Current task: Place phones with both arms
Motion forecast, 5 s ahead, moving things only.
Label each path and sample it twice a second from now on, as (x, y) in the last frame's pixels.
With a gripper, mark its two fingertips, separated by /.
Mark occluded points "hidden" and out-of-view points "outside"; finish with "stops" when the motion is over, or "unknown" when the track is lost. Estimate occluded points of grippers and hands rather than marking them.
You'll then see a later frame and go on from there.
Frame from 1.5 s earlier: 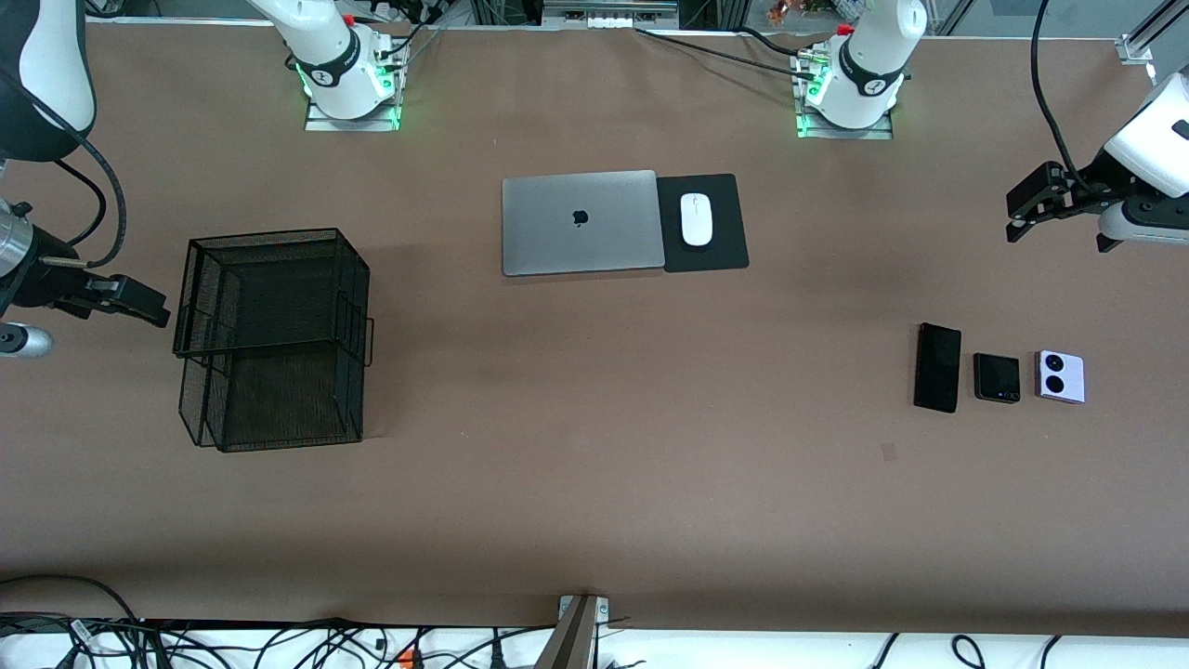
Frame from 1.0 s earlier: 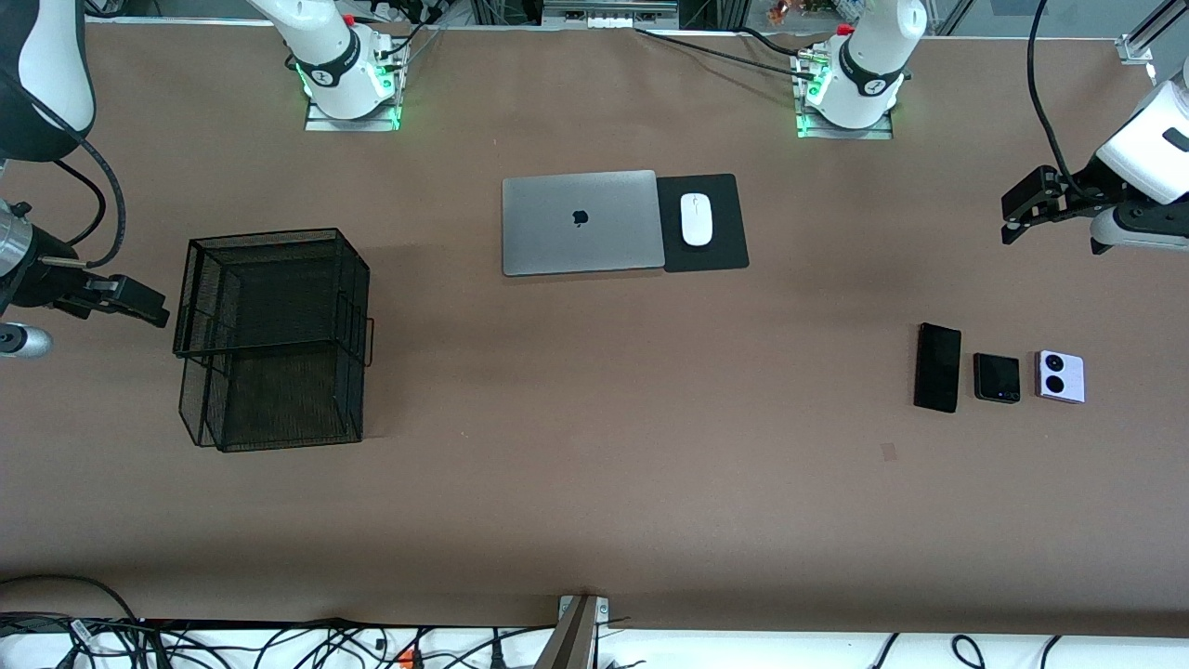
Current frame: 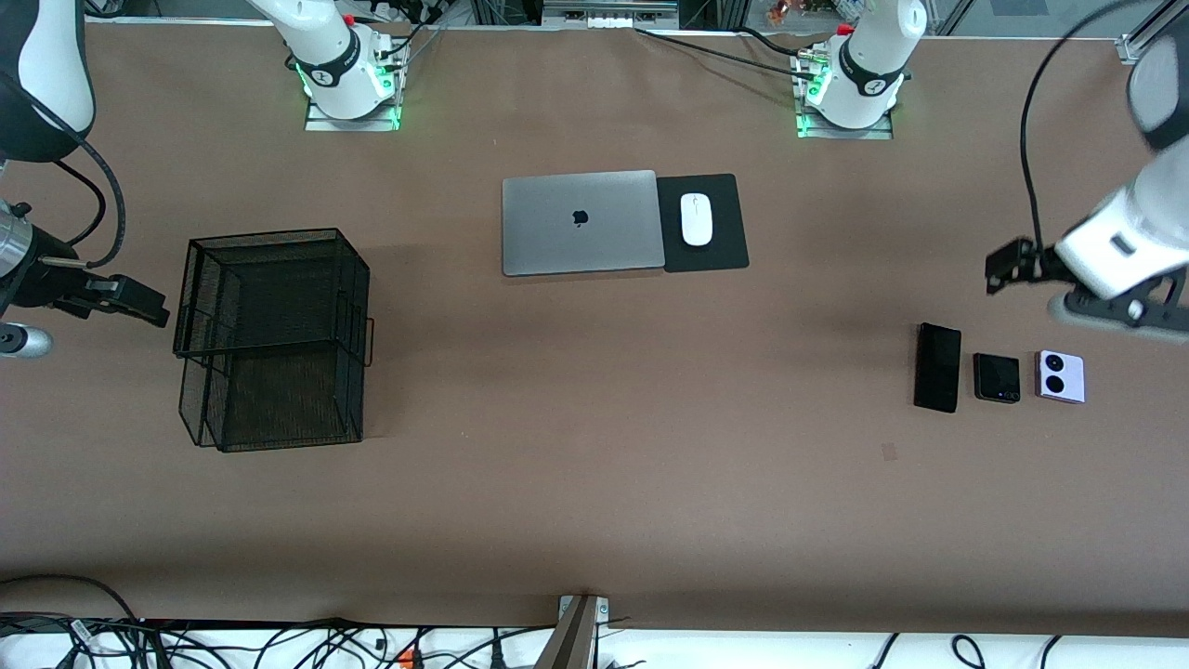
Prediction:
long black smartphone: (936, 368) (936, 368) (936, 368) (936, 368) (936, 368) (936, 368) (936, 368) (936, 368) (936, 369) (947, 375) (896, 379)
robot's left gripper: (992, 287)/(1067, 300) (969, 358)/(1032, 375) (933, 393)/(987, 410) (928, 385)/(977, 396) (909, 370)/(956, 380) (911, 361)/(958, 371) (908, 361)/(955, 370) (910, 362)/(955, 371) (915, 363)/(954, 371) (924, 368)/(964, 376) (904, 387)/(946, 393)

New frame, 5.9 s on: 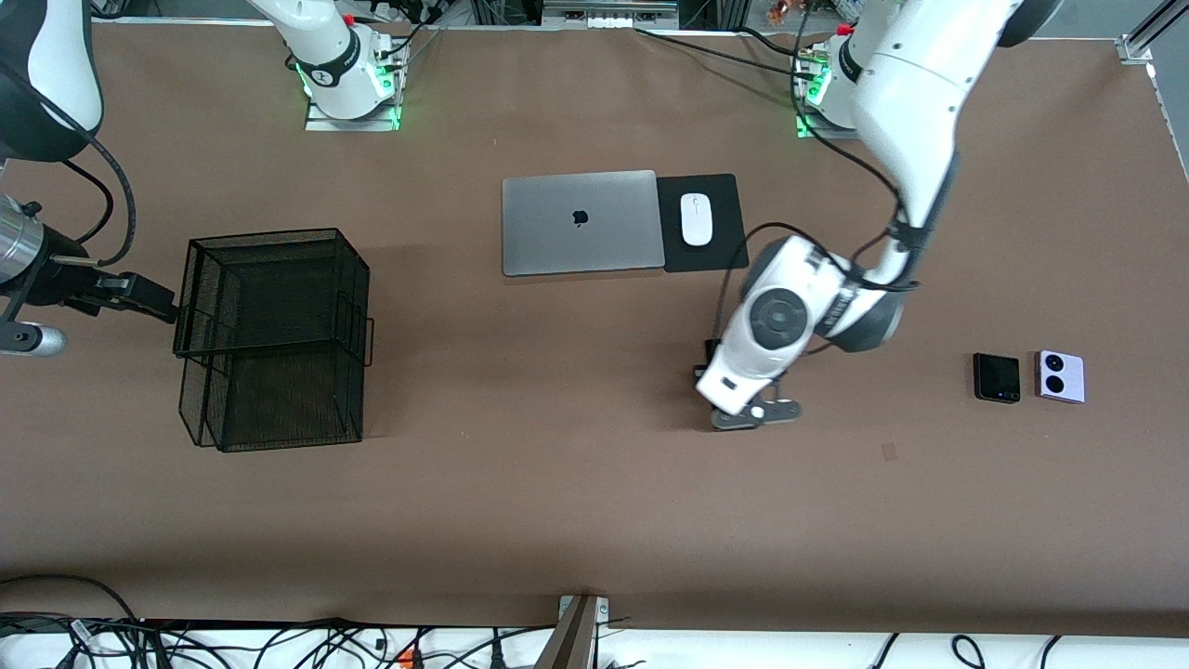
long black smartphone: (732, 383) (683, 380) (634, 378) (585, 376) stops
robot's left gripper: (706, 384)/(747, 379) (617, 378)/(657, 371) (568, 371)/(608, 367) (556, 378)/(594, 371) (552, 382)/(598, 371) (587, 371)/(635, 362) (669, 363)/(722, 365) (788, 380)/(842, 396) (940, 403)/(996, 431) (1001, 414)/(1058, 439) (1012, 399)/(1065, 416)
robot's right gripper: (102, 310)/(171, 317) (102, 310)/(171, 317) (102, 310)/(171, 317) (102, 310)/(172, 317) (103, 310)/(172, 317) (105, 309)/(174, 317) (159, 314)/(228, 314) (380, 331)/(443, 321) (529, 366)/(582, 352) (565, 379)/(612, 361) (559, 383)/(605, 365)

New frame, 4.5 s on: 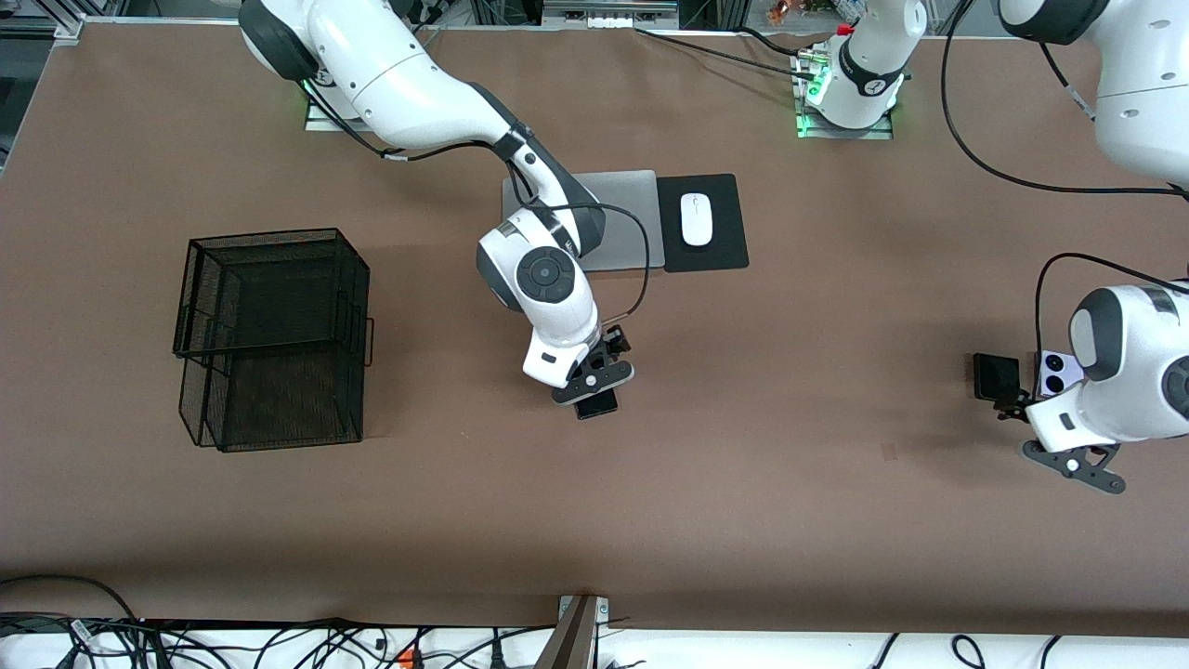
long black smartphone: (587, 374) (587, 374) (587, 374) (587, 374) (587, 374) (588, 374) (546, 372) (411, 361) (275, 351) (229, 331) (220, 308)
black folded flip phone: (996, 377) (996, 377) (996, 377) (996, 377) (996, 377) (994, 379) (976, 384) (931, 393) (886, 402) hidden hidden
robot's left gripper: (1003, 414)/(1060, 439) (1011, 397)/(1064, 414) (980, 378)/(1029, 390) (976, 368)/(1023, 378) (971, 369)/(1018, 375) (973, 372)/(1012, 376) (968, 379)/(1007, 383) (971, 388)/(1012, 392) (880, 403)/(922, 402) (746, 382)/(790, 376) (650, 373)/(691, 364)
robot's right gripper: (565, 379)/(612, 361) (559, 383)/(605, 364) (560, 381)/(605, 363) (564, 379)/(609, 361) (566, 378)/(610, 359) (567, 379)/(607, 362) (560, 390)/(597, 375) (415, 409)/(466, 403) (236, 372)/(293, 372) (181, 304)/(234, 303) (184, 300)/(233, 293)

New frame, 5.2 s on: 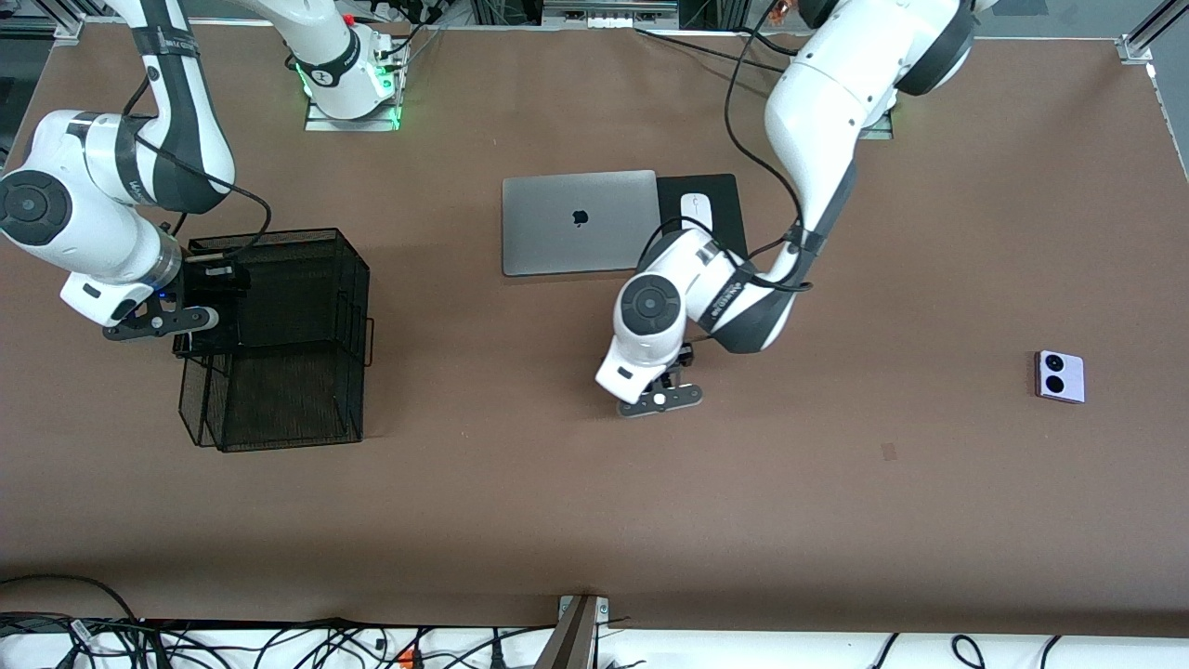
long black smartphone: (215, 297) (228, 297) (240, 297) (245, 295) (245, 295) hidden (245, 295) stops
robot's left gripper: (624, 375)/(665, 367) (562, 366)/(603, 364) (567, 379)/(606, 378) (564, 383)/(613, 381) (622, 390)/(675, 388) (744, 396)/(801, 403) (886, 400)/(942, 418) (969, 409)/(1027, 423) (1038, 394)/(1094, 413) (1060, 379)/(1115, 392) (1042, 376)/(1094, 388)
robot's right gripper: (191, 301)/(240, 293) (204, 311)/(251, 304) (208, 316)/(254, 310) (206, 317)/(261, 311) (195, 328)/(253, 320) (297, 340)/(358, 338) (473, 393)/(531, 393) (550, 404)/(601, 398) (564, 401)/(613, 393) stops

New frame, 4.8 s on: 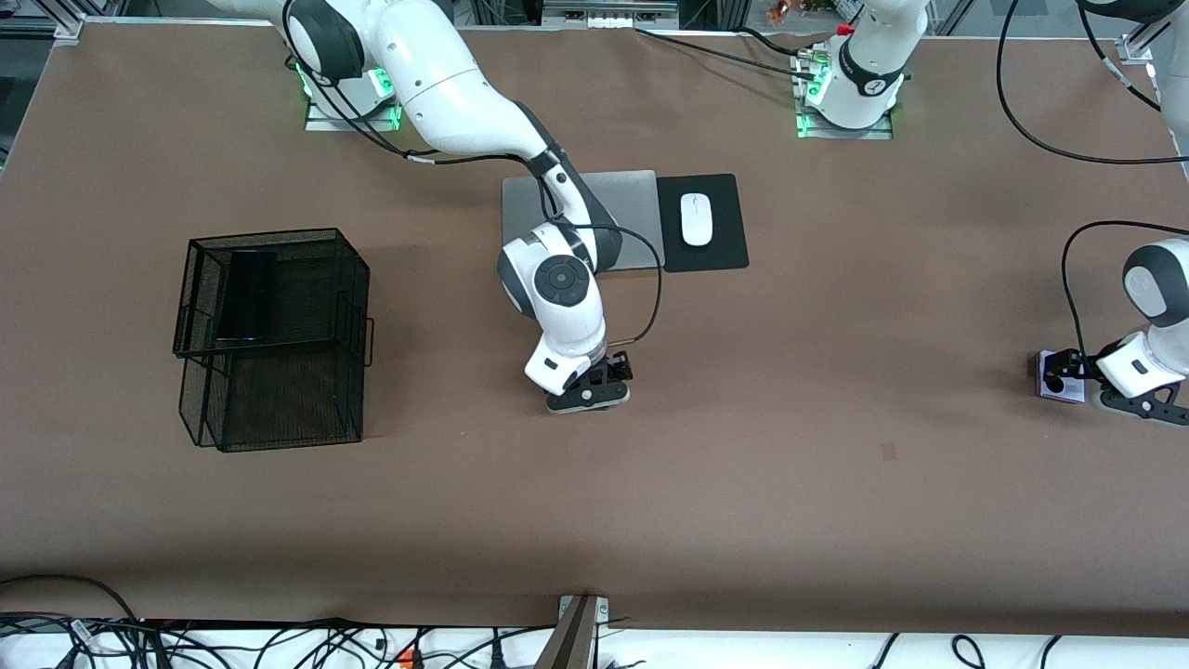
black folded flip phone: (589, 387) (589, 387) (589, 387) (512, 395) (325, 387) (273, 335) (276, 307) (284, 299) stops
lavender folded flip phone: (1061, 377) (1061, 377) (1061, 377) (1061, 377) (1059, 379) (1040, 389) (1000, 408) (881, 407) (750, 386) (669, 386) hidden
robot's left gripper: (1049, 377)/(1102, 390) (1044, 373)/(1096, 385) (1038, 374)/(1088, 384) (1031, 375)/(1081, 385) (1035, 378)/(1078, 385) (1017, 389)/(1060, 396) (983, 413)/(1028, 416) (859, 412)/(906, 412) (714, 379)/(759, 380) (638, 381)/(682, 382) (593, 389)/(635, 388)
robot's right gripper: (566, 396)/(614, 388) (566, 392)/(613, 383) (569, 393)/(609, 386) (491, 411)/(539, 406) (285, 387)/(341, 383) (251, 332)/(301, 331) (262, 293)/(307, 293) (269, 291)/(314, 291) (270, 295)/(316, 295) (262, 302)/(316, 302) (243, 324)/(303, 324)

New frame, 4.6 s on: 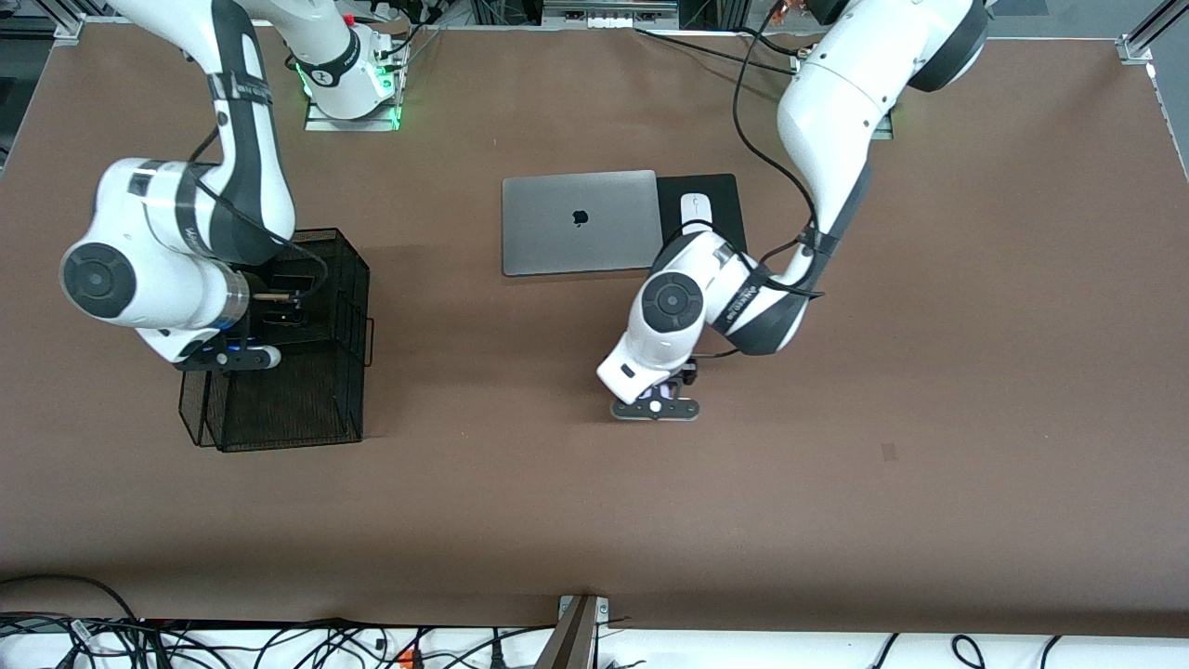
robot's left gripper: (623, 382)/(667, 383) (593, 390)/(635, 389) (600, 397)/(642, 395) (601, 399)/(648, 393) (650, 400)/(702, 396) (756, 402)/(814, 402) (882, 377)/(950, 383) (930, 334)/(1005, 340) (984, 255)/(1066, 261) (1005, 258)/(1085, 269) (986, 239)/(1068, 251)
robot's right gripper: (257, 307)/(312, 306) (248, 325)/(307, 326) (260, 324)/(319, 325) (267, 323)/(326, 324) (293, 333)/(353, 337) (432, 365)/(489, 371) (557, 379)/(609, 384) (594, 389)/(643, 391) (604, 386)/(653, 381) stops

